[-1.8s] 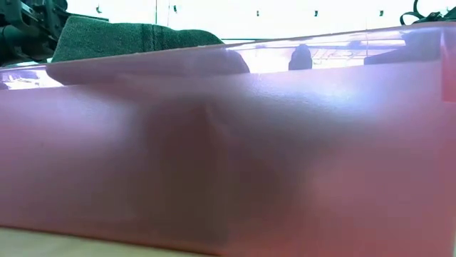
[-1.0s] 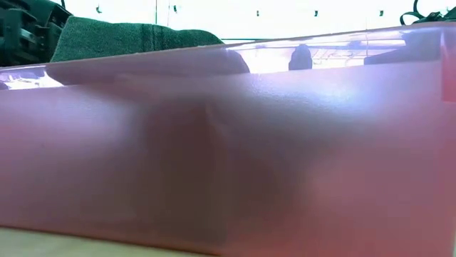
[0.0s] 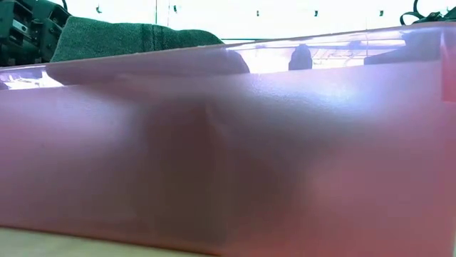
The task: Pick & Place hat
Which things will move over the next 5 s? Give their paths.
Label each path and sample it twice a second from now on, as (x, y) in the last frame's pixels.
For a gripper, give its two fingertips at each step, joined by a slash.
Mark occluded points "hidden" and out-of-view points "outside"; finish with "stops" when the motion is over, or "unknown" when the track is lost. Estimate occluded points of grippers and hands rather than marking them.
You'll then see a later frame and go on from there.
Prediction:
robot's right gripper: (363, 63)/(354, 73) (363, 52)/(354, 63) outside/(367, 16) outside outside outside outside outside outside outside outside

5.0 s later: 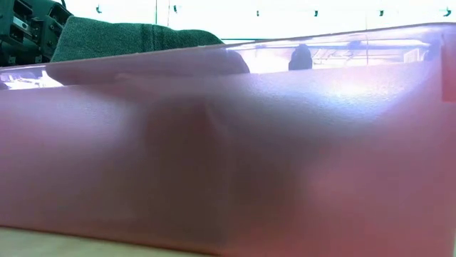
dark hat: hidden hidden hidden hidden hidden hidden (443, 25) (391, 27) (335, 18) (289, 25) (228, 29)
robot's right gripper: outside outside outside outside outside outside outside outside outside (305, 9)/(305, 9) (261, 18)/(261, 18)

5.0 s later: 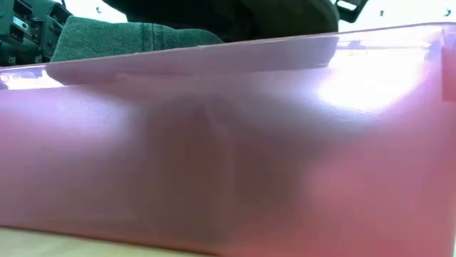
dark hat: (228, 29) (232, 80) (221, 107) (164, 50) (192, 111) (182, 128) (189, 134) stops
grey flat cap: (146, 63) (139, 73) (128, 111) (127, 84) (96, 71) (82, 86) (110, 77) stops
translucent pink plastic bin: (232, 144) (232, 144) (228, 143) (228, 143) (223, 147) (223, 147) (219, 153) stops
robot's right gripper: (261, 18)/(261, 18) (219, 60)/(219, 60) (210, 114)/(210, 114) (209, 27)/(209, 27) (207, 92)/(207, 92) (203, 137)/(201, 136) (218, 89)/(194, 78) (208, 1)/(197, 7) outside outside outside

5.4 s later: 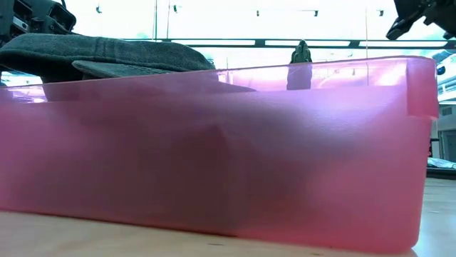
robot's right gripper: outside outside (385, 30)/(368, 41) (385, 63)/(368, 71) stops

